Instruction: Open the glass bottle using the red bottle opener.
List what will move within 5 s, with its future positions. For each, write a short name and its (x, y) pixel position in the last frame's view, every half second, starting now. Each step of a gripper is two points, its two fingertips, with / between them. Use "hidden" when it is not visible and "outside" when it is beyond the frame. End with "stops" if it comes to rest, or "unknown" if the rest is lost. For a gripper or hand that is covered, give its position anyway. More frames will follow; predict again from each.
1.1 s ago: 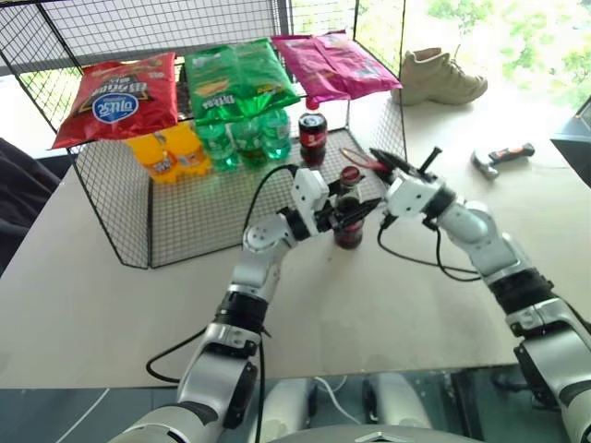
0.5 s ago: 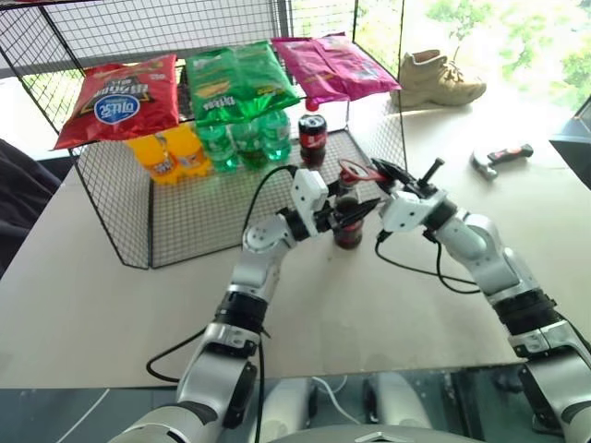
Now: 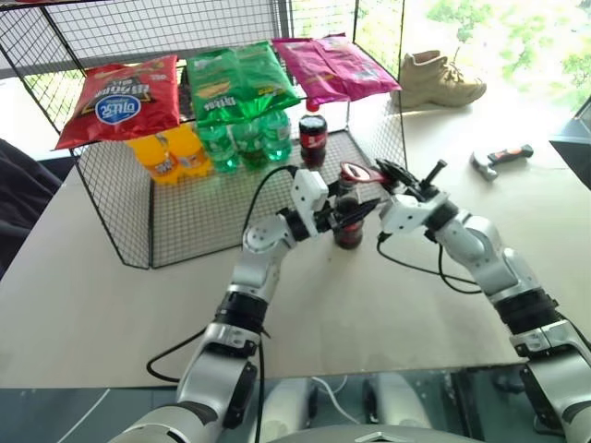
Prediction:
red bottle opener: (364, 174) (358, 181) (362, 177) (365, 173) (370, 169) (399, 132) (404, 134) (395, 154) (398, 154) (403, 154) (418, 161)
red bottle cap: (350, 173) (344, 175) (348, 174) (351, 173) (356, 171) (425, 260) (464, 342) hidden hidden hidden hidden
left gripper: (364, 177)/(380, 198) (360, 178)/(378, 199) (363, 177)/(381, 199) (365, 177)/(384, 198) (369, 176)/(388, 197) (372, 177)/(387, 202) (371, 177)/(385, 205) (366, 182)/(386, 213) (356, 193)/(382, 229) (347, 202)/(368, 237) (335, 217)/(356, 247)
right gripper: (375, 160)/(371, 169) (368, 168)/(365, 177) (370, 159)/(368, 169) (373, 151)/(371, 160) (379, 144)/(377, 152) (414, 106)/(409, 115) (414, 126)/(406, 133) (398, 161)/(389, 166) (401, 162)/(392, 167) (406, 163)/(396, 167) (420, 172)/(411, 174)

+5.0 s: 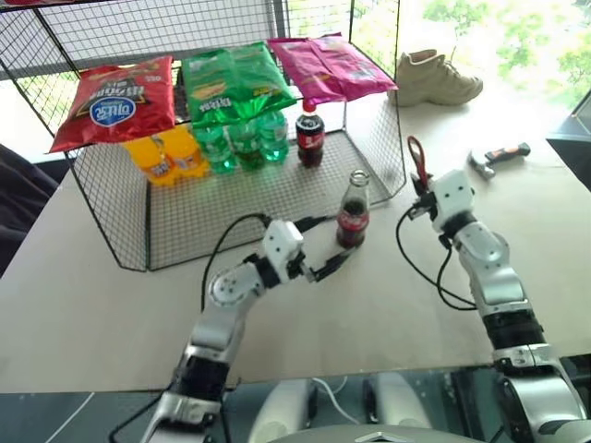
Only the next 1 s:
red bottle opener: (418, 161) (426, 226) (394, 255)
left gripper: (335, 217)/(356, 247) (243, 192)/(284, 217) (221, 232)/(260, 253)
right gripper: (420, 172)/(411, 174) (420, 241)/(414, 246) (428, 251)/(410, 272)

